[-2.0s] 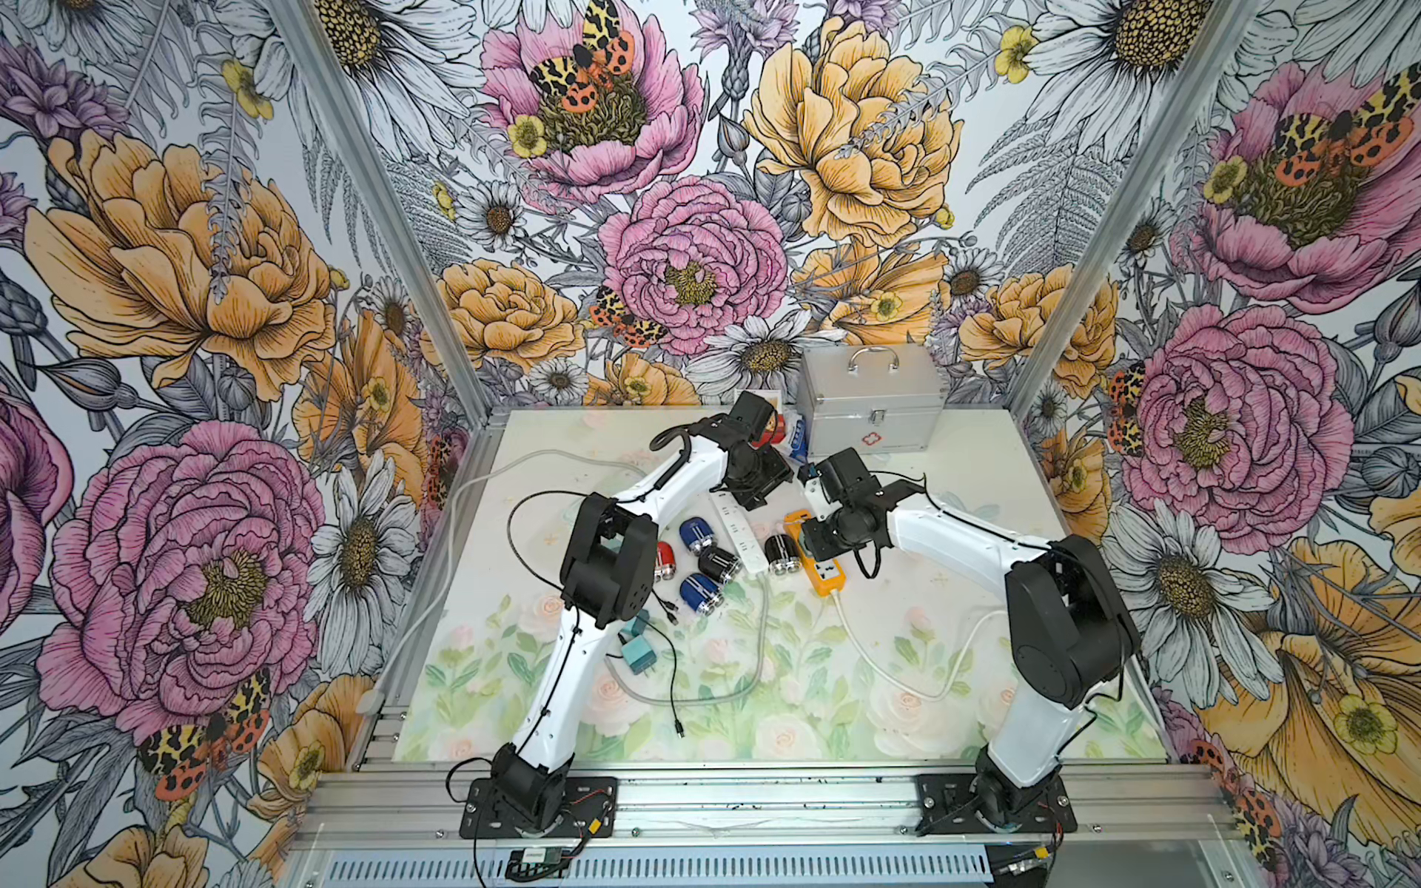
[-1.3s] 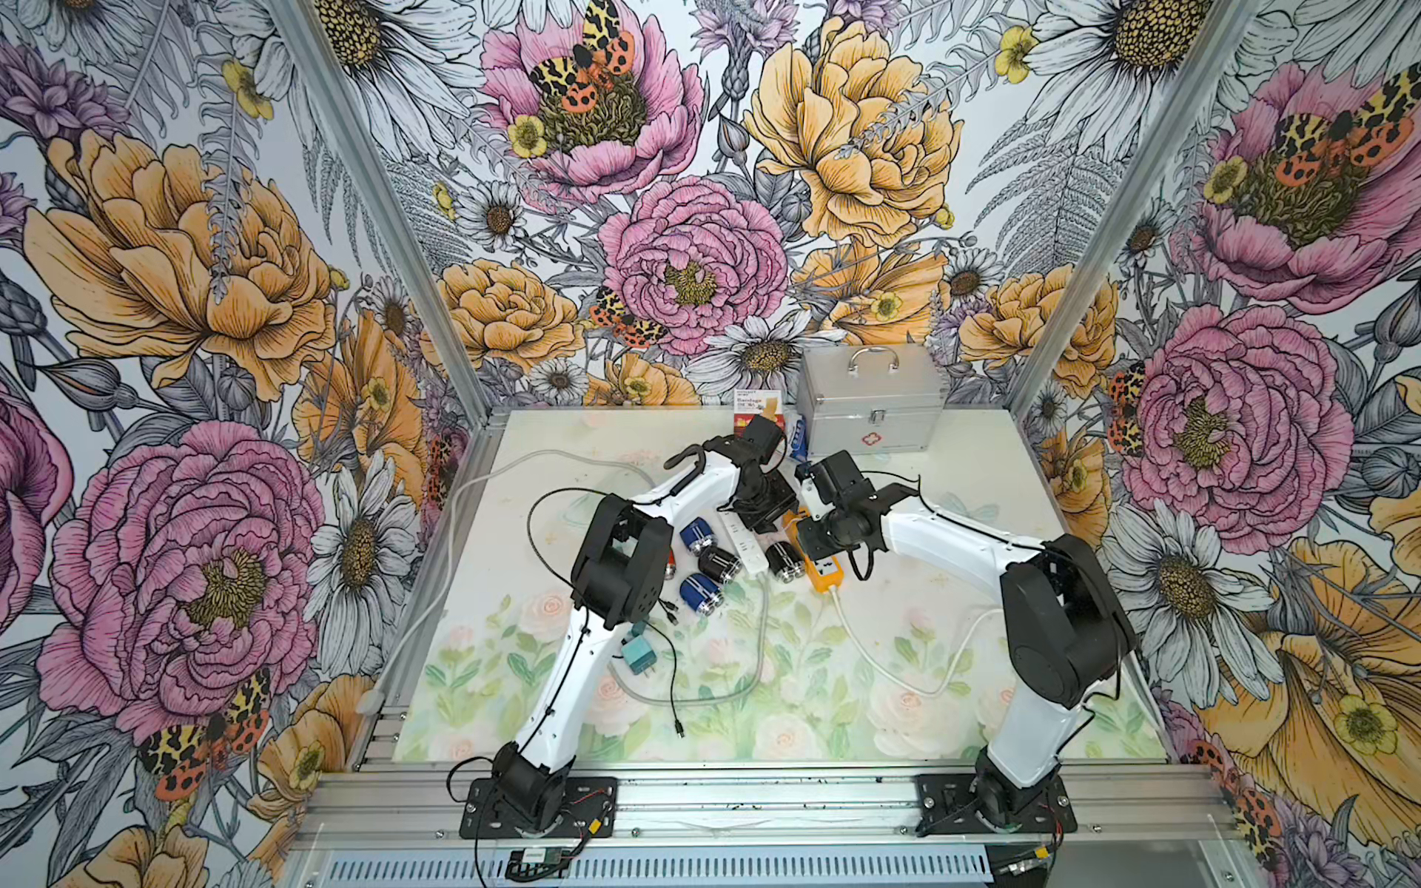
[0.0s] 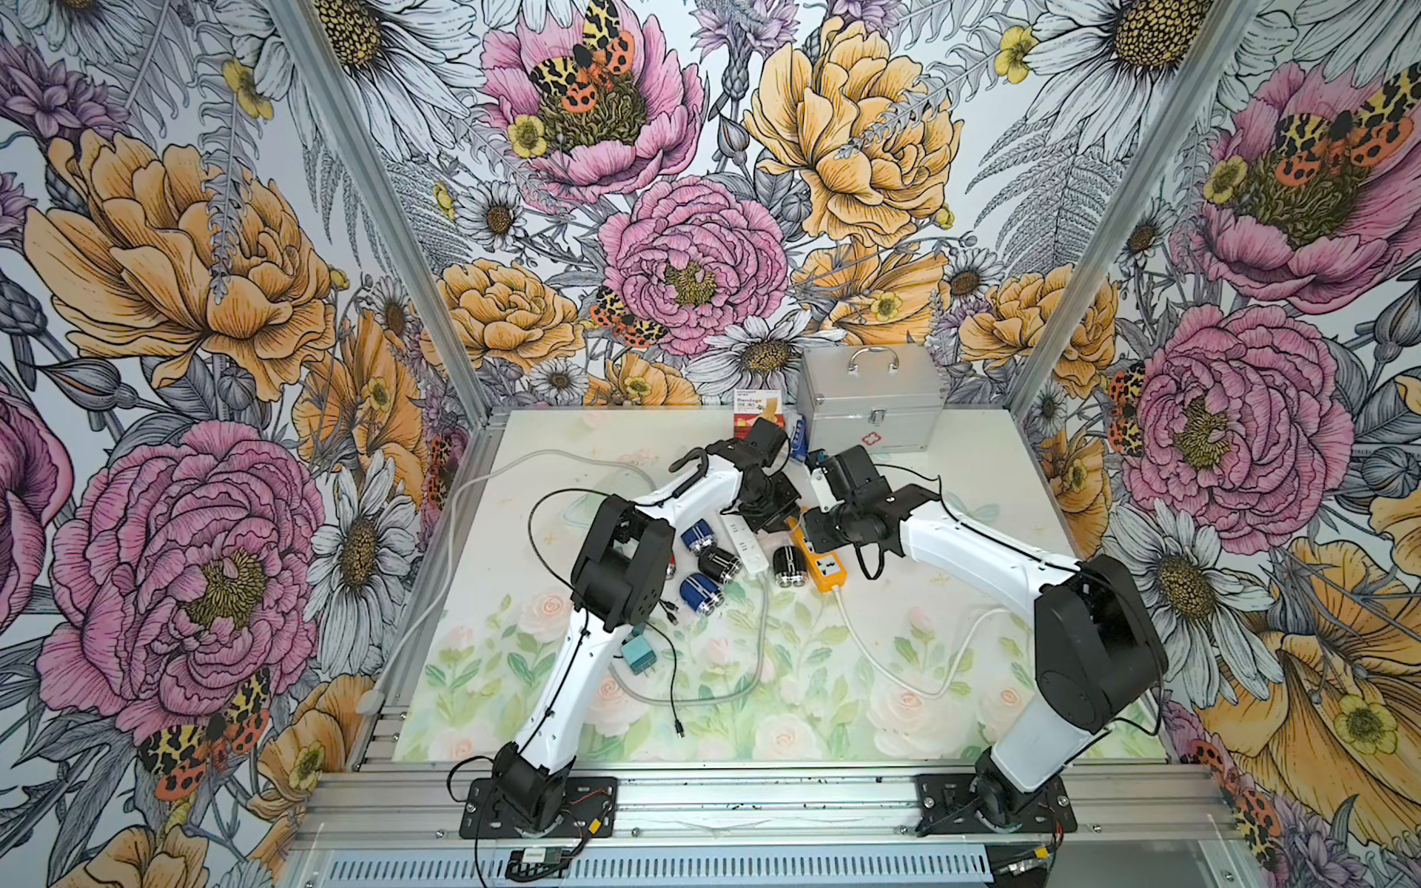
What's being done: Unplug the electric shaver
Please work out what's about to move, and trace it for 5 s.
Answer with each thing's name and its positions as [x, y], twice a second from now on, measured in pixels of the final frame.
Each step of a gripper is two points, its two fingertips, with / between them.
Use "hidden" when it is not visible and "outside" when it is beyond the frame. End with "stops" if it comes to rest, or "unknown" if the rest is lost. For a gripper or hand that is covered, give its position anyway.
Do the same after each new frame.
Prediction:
black electric shaver: [788, 566] [791, 574] [791, 587] [791, 597] [791, 599] hidden hidden hidden hidden hidden hidden
left gripper: [766, 533]/[795, 515] [769, 534]/[794, 515] [776, 537]/[793, 516] [790, 555]/[803, 533] [792, 601]/[811, 577] [792, 614]/[814, 591] [794, 622]/[818, 600] stops
right gripper: [815, 551]/[804, 522] [827, 572]/[818, 544] [837, 614]/[830, 590] [844, 649]/[839, 626] [849, 656]/[845, 628] [852, 647]/[848, 618] [854, 635]/[850, 606] [861, 627]/[856, 596] [865, 624]/[861, 593] [868, 627]/[862, 595] [856, 620]/[845, 597]

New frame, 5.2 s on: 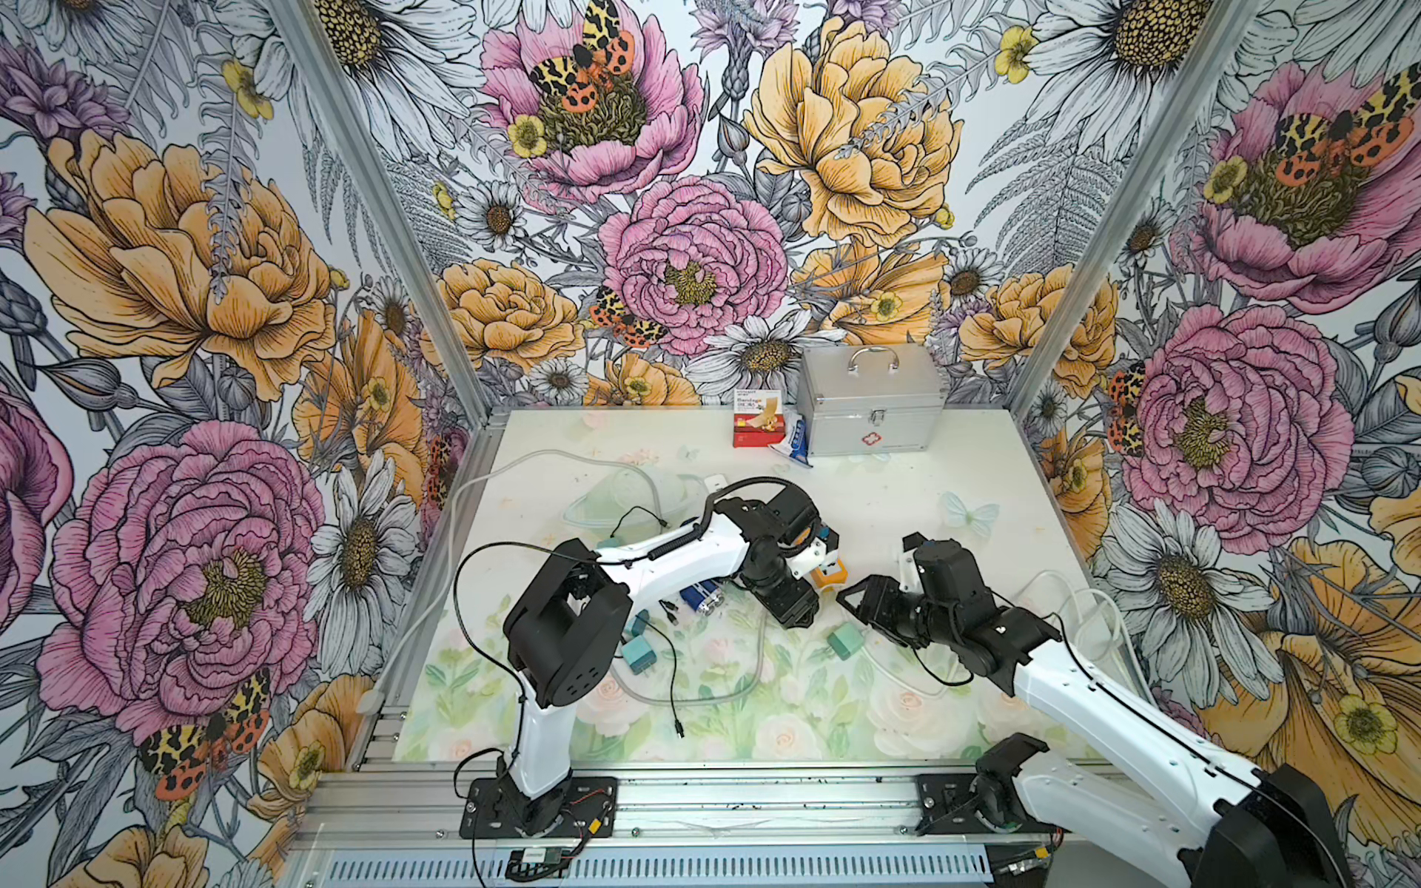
black electric shaver: hidden hidden hidden hidden [817, 615] [814, 617] [808, 621] [785, 597] hidden hidden hidden
left gripper: [795, 628]/[817, 608] [808, 630]/[830, 610] [820, 632]/[843, 612] [828, 635]/[849, 614] [830, 635]/[850, 613] [824, 636]/[845, 613] [818, 641]/[838, 619] [796, 617]/[816, 597] [710, 548]/[722, 524] [718, 566]/[730, 540] [740, 597]/[753, 571]
right gripper: [853, 617]/[839, 597] [859, 613]/[845, 590] [861, 613]/[846, 589] [859, 614]/[846, 589] [857, 615]/[845, 591] [857, 613]/[843, 589] [857, 611]/[842, 586] [851, 600]/[835, 578] [828, 588]/[810, 573] stops

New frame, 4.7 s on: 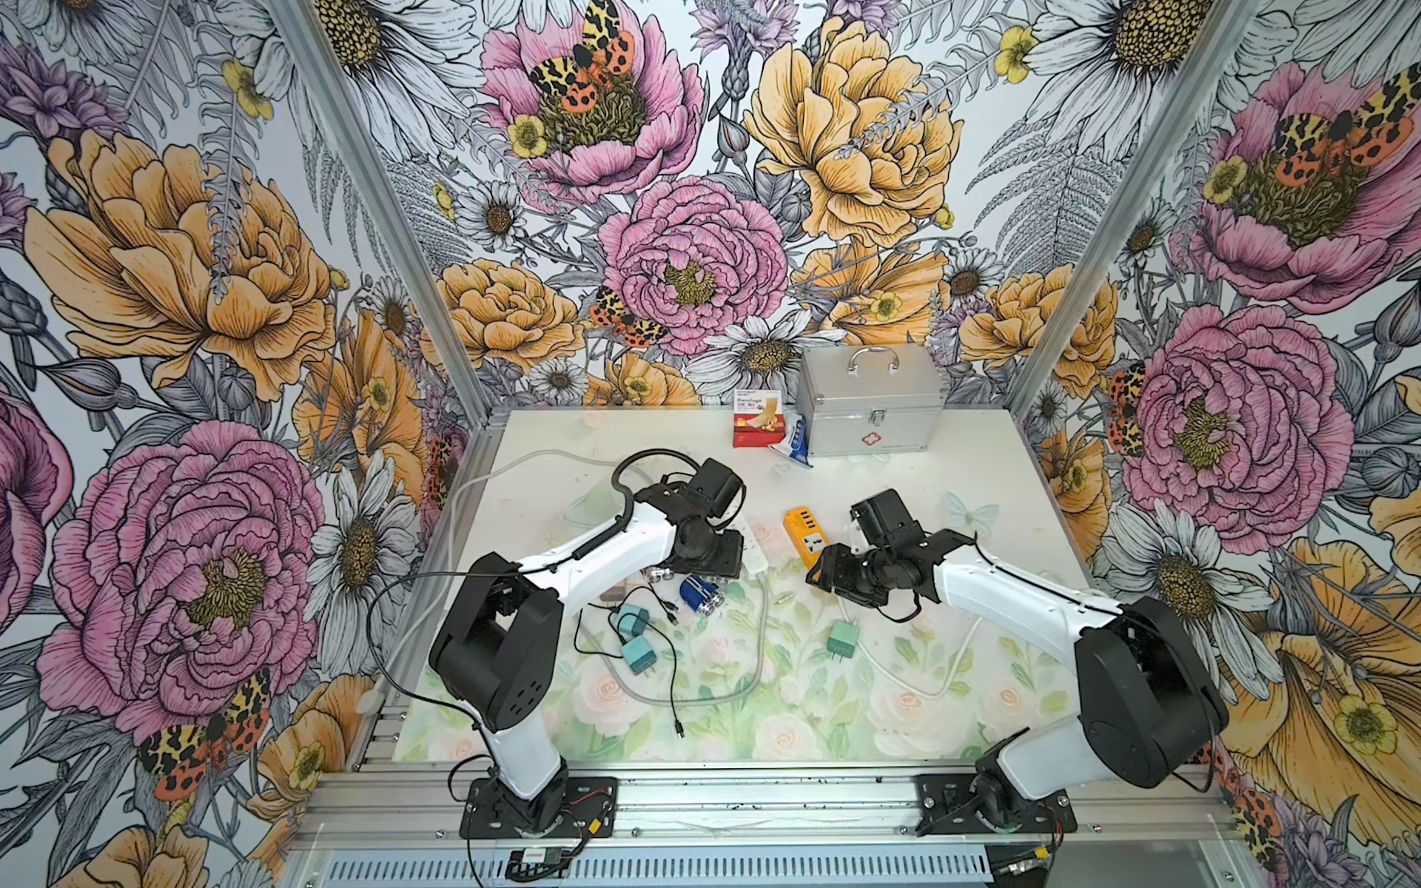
green plug adapter: [844, 639] [844, 639] [844, 639] [844, 639] hidden hidden hidden hidden hidden [759, 546] hidden
left gripper: [728, 579]/[742, 553] [747, 608]/[761, 582] [753, 619]/[768, 593] [760, 626]/[776, 599] [802, 651]/[822, 625] [839, 672]/[861, 646] [853, 673]/[875, 646] [842, 662]/[861, 635] [828, 655]/[848, 628] [774, 604]/[794, 576] [671, 557]/[675, 524]
right gripper: [826, 593]/[808, 577] [840, 595]/[826, 574] [845, 606]/[836, 583] [850, 611]/[843, 587] [895, 602]/[894, 576] [933, 603]/[939, 575] [941, 615]/[950, 586] [944, 617]/[950, 586] [939, 613]/[946, 584] [915, 583]/[922, 554] [875, 544]/[881, 515]

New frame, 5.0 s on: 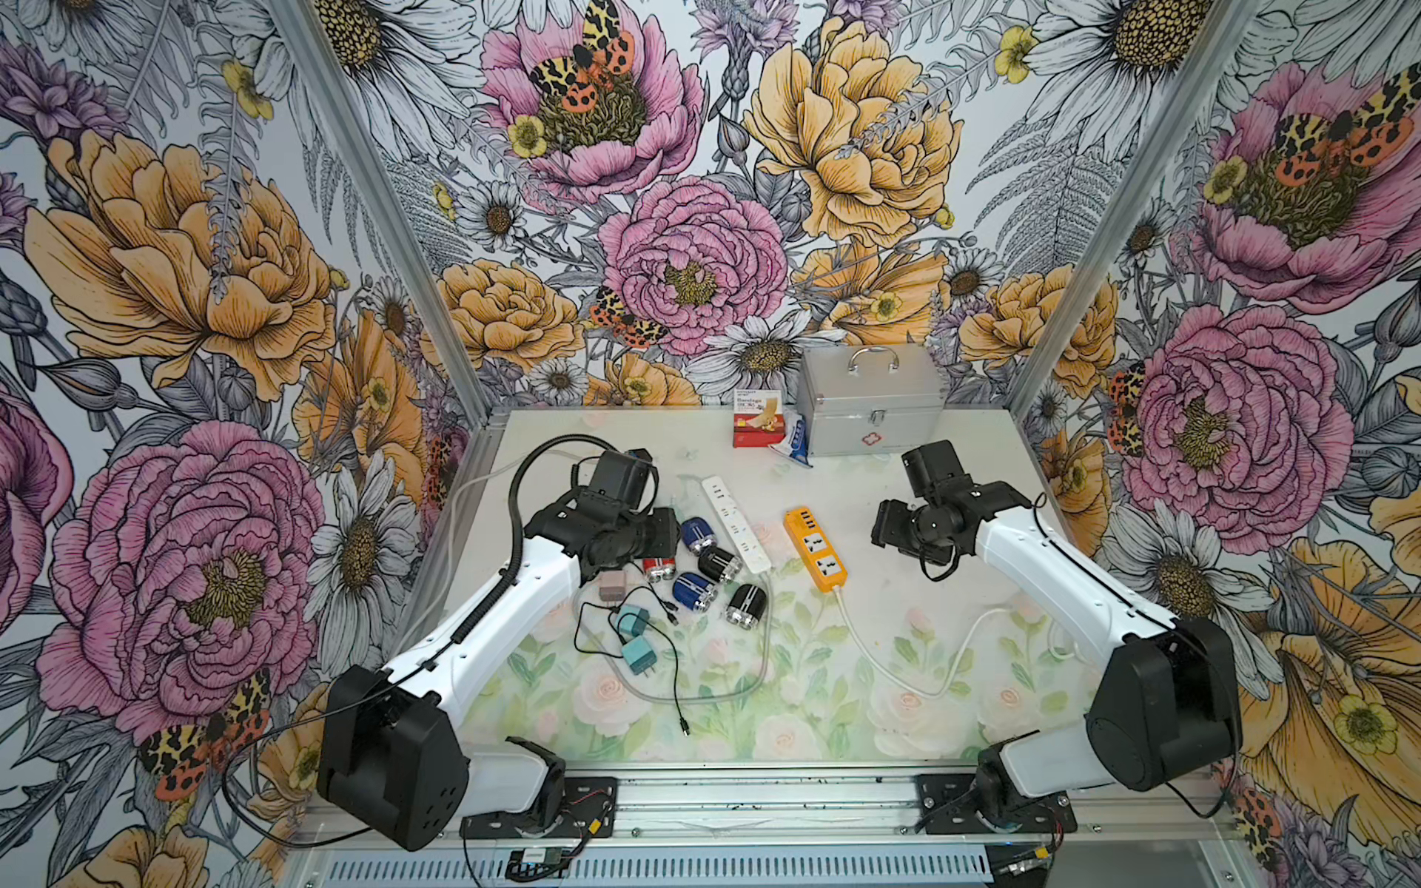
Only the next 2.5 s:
left gripper: [671, 557]/[675, 524] [602, 540]/[595, 509] [606, 555]/[597, 526] [600, 568]/[596, 539] stops
right gripper: [875, 544]/[881, 515] [852, 521]/[858, 492] [839, 508]/[844, 480] [834, 505]/[839, 476] [837, 508]/[840, 479] [874, 529]/[873, 500]

